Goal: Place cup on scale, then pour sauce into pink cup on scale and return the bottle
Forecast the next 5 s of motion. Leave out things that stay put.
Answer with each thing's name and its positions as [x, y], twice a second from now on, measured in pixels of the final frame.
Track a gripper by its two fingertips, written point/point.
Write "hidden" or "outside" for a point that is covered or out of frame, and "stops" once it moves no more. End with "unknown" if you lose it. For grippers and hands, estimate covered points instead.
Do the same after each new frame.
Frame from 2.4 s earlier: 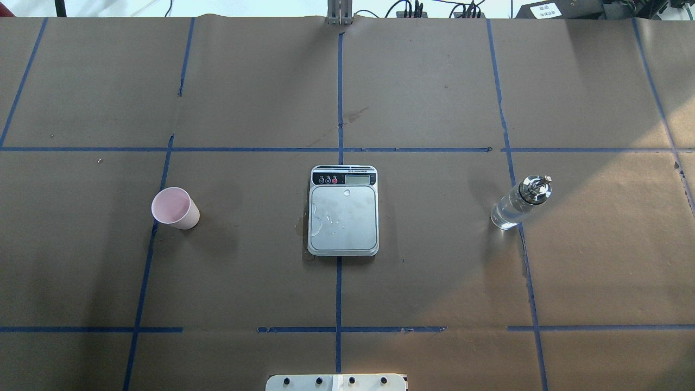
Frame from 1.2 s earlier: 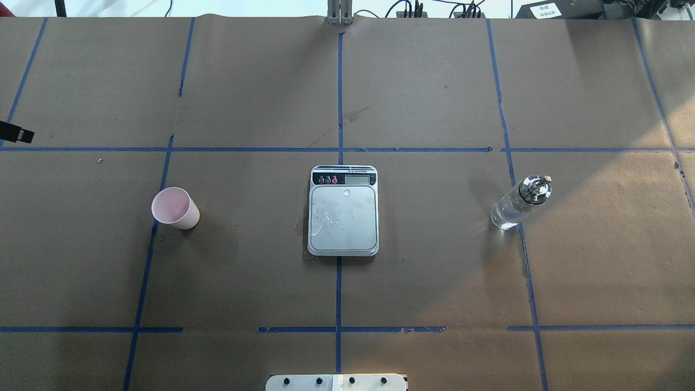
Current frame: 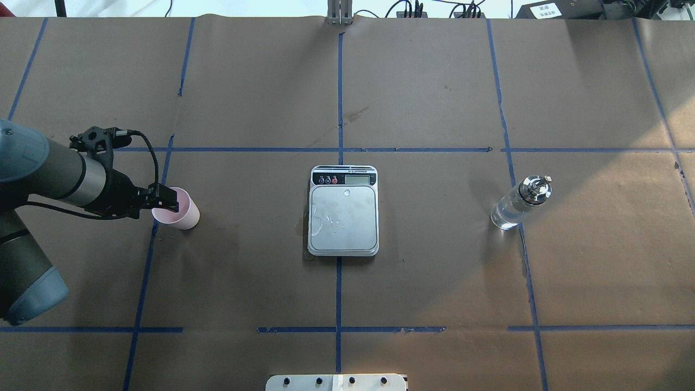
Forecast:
pink cup: [175, 207] [175, 207] [177, 204] [196, 191] [298, 188] [341, 199] [347, 207] stops
robot's left gripper: [140, 212]/[177, 207] [146, 214]/[172, 210] [160, 211]/[161, 211] [187, 182]/[188, 182] [294, 187]/[295, 186] [330, 208]/[331, 207] [328, 217]/[334, 215] [305, 203]/[345, 187] [235, 136]/[284, 117] [142, 96]/[194, 84] [75, 77]/[128, 72]
robot's right gripper: outside outside outside outside outside outside outside outside outside [608, 190]/[663, 200] [533, 220]/[586, 227]

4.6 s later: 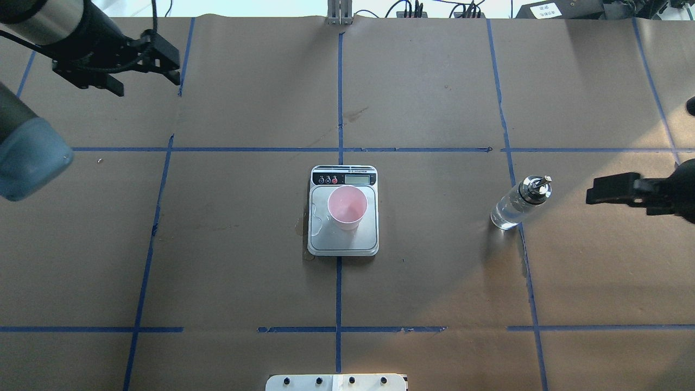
clear bottle with metal spout: [520, 203] [520, 203] [520, 203] [520, 203] [520, 203] [503, 189] [479, 169] [455, 149] [455, 142] [459, 145] [457, 155]
robot's left gripper: [124, 90]/[176, 80] [71, 76]/[124, 72] [63, 82]/[116, 78] [63, 82]/[116, 78] [63, 81]/[117, 77] [64, 80]/[118, 76] [65, 80]/[118, 76] [44, 74]/[98, 74] outside/[7, 84] outside outside
robot's right gripper: [590, 198]/[645, 207] [523, 220]/[574, 226] [501, 209]/[546, 211] [495, 206]/[538, 205] [500, 200]/[544, 199] [491, 186]/[523, 185] [473, 173]/[504, 166] [445, 155]/[477, 142] [441, 143]/[470, 124] [447, 144]/[468, 124] [447, 155]/[457, 135]

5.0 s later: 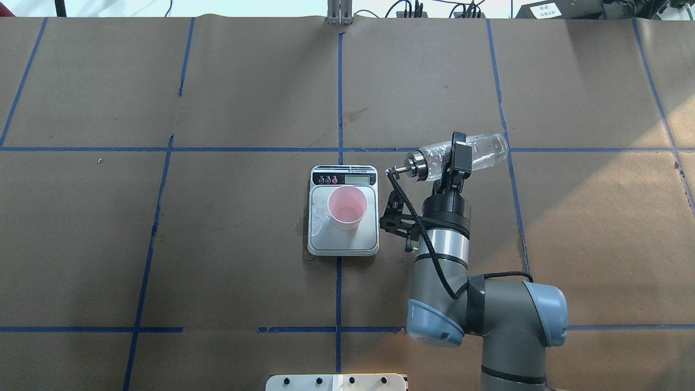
clear bottle with metal spout: [457, 155] [444, 162] [441, 155] [440, 151] [438, 157] [430, 173] [415, 186] [446, 169] [497, 158] [528, 167] [537, 173]
robot's right gripper: [446, 156]/[456, 135] [437, 162]/[440, 142] [438, 155]/[433, 136] [438, 148]/[429, 129] [434, 154]/[434, 135] [419, 174]/[433, 155] [400, 182]/[426, 167] [429, 161]/[461, 150] [480, 149]/[511, 147] [512, 161]/[542, 160] [515, 165]/[545, 164]

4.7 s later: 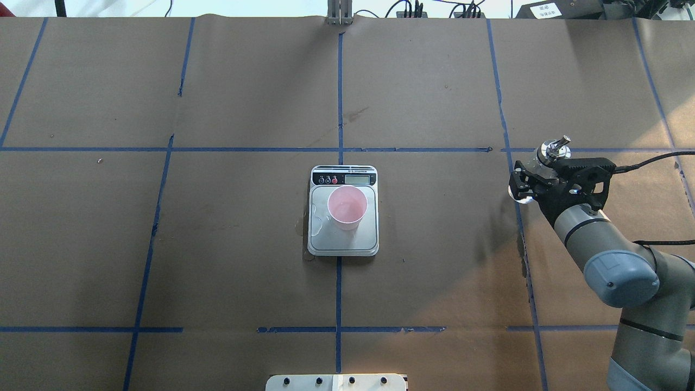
robot's right gripper: [517, 164]/[546, 163] [515, 167]/[544, 166] [511, 168]/[539, 167] [508, 169]/[537, 168] [504, 175]/[545, 173] [509, 197]/[549, 194] [509, 213]/[554, 209] [540, 241]/[590, 235] [604, 213]/[654, 202] outside outside

